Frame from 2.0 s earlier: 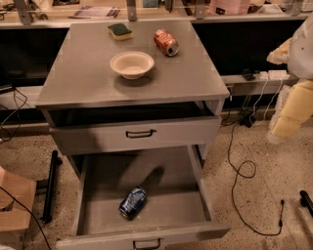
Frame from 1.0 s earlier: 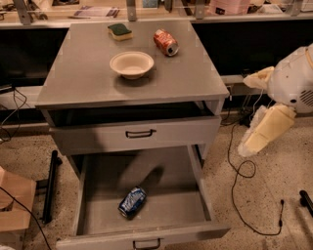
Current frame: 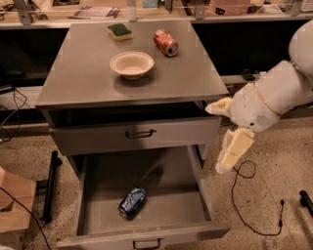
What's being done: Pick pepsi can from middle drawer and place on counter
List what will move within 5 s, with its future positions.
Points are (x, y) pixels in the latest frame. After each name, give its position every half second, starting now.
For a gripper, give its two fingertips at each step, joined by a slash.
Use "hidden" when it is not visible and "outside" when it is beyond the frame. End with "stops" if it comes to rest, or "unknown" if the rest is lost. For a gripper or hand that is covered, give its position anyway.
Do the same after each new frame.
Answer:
robot gripper: (206, 109)/(220, 170) (200, 125)/(216, 183) (194, 141)/(213, 195) (184, 155)/(205, 205) (166, 166)/(187, 212) (160, 168)/(177, 214) (154, 169)/(167, 215) (147, 173)/(160, 218) (141, 177)/(154, 221) (135, 179)/(146, 221) (129, 182)/(139, 221)

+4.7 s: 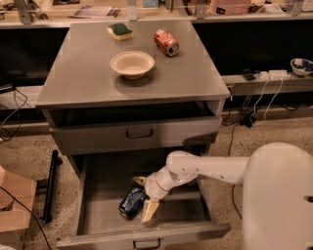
blue pepsi can: (133, 202) (131, 203) (128, 207) (127, 205) (130, 202) (137, 198) (148, 192) (159, 174) (167, 147) (169, 115) (169, 110)
robot gripper: (133, 179)/(144, 221) (127, 183)/(137, 221) (124, 194)/(131, 216) (123, 194)/(130, 214) (127, 191)/(132, 212) (134, 186)/(139, 209) (144, 178)/(150, 205) (154, 159)/(162, 188) (161, 131)/(171, 162) (163, 97)/(174, 131) (162, 92)/(174, 126)

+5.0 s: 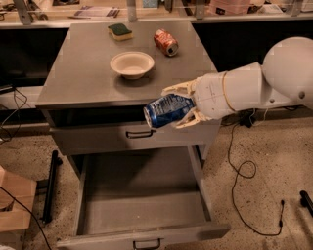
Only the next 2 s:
blue pepsi can: (169, 110) (175, 91) (180, 79) (182, 73) (182, 72)
robot gripper: (162, 92)/(174, 126) (170, 74)/(179, 107) (176, 63)/(183, 95) (179, 58)/(186, 89) (179, 58)/(185, 87)

